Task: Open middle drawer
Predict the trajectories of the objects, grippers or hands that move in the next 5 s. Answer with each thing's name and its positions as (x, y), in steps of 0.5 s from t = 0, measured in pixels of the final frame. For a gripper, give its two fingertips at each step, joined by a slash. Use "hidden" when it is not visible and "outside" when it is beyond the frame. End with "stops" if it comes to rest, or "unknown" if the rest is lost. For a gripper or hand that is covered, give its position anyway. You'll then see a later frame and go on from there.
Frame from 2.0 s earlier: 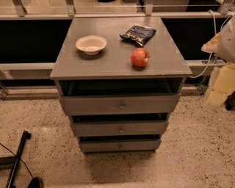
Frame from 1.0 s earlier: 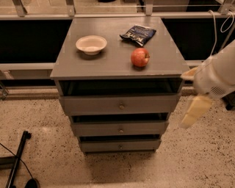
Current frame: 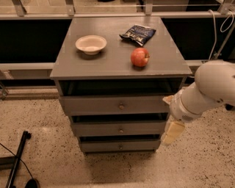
robot gripper: (163, 99)/(164, 144) (150, 119)/(152, 162) (143, 124)/(146, 165) (136, 126)/(140, 165) (132, 124)/(135, 160) (133, 120)/(136, 154) (134, 116)/(137, 147) (136, 116)/(136, 145) (136, 118)/(135, 143) (136, 121)/(135, 141) (137, 124)/(136, 145)

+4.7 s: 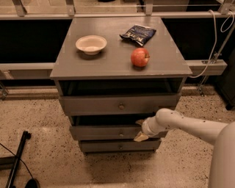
gray wooden drawer: (120, 128) (120, 129) (120, 131) (120, 131) (120, 131) (120, 131) (120, 132) (121, 133) (121, 135) stops
robot gripper: (136, 122)/(135, 140) (137, 125)/(137, 148) (138, 128)/(138, 155) (137, 122)/(139, 157) (132, 119)/(135, 152) (132, 124)/(135, 152) (132, 128)/(134, 152) (132, 133)/(135, 152) (135, 138)/(136, 152) (137, 139)/(137, 148) (136, 131)/(136, 140)

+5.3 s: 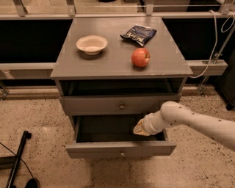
gray wooden drawer: (121, 137) (121, 137) (121, 137) (121, 139) (121, 141) (121, 145) stops
robot gripper: (134, 130)/(134, 133) (130, 131)/(131, 133) (131, 137)/(131, 140) (132, 141)/(132, 143) (133, 144)/(133, 147) (134, 151)/(135, 154) (133, 151)/(134, 154) (130, 150)/(131, 154) (126, 151)/(127, 154) (125, 154)/(127, 157) (125, 155)/(127, 158)

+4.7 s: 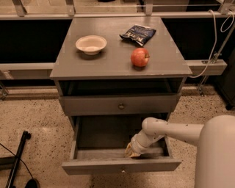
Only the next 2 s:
robot gripper: (125, 154)/(127, 157) (125, 155)/(127, 158) (127, 155)/(129, 158) (130, 155)/(132, 158) (134, 155)/(135, 159)

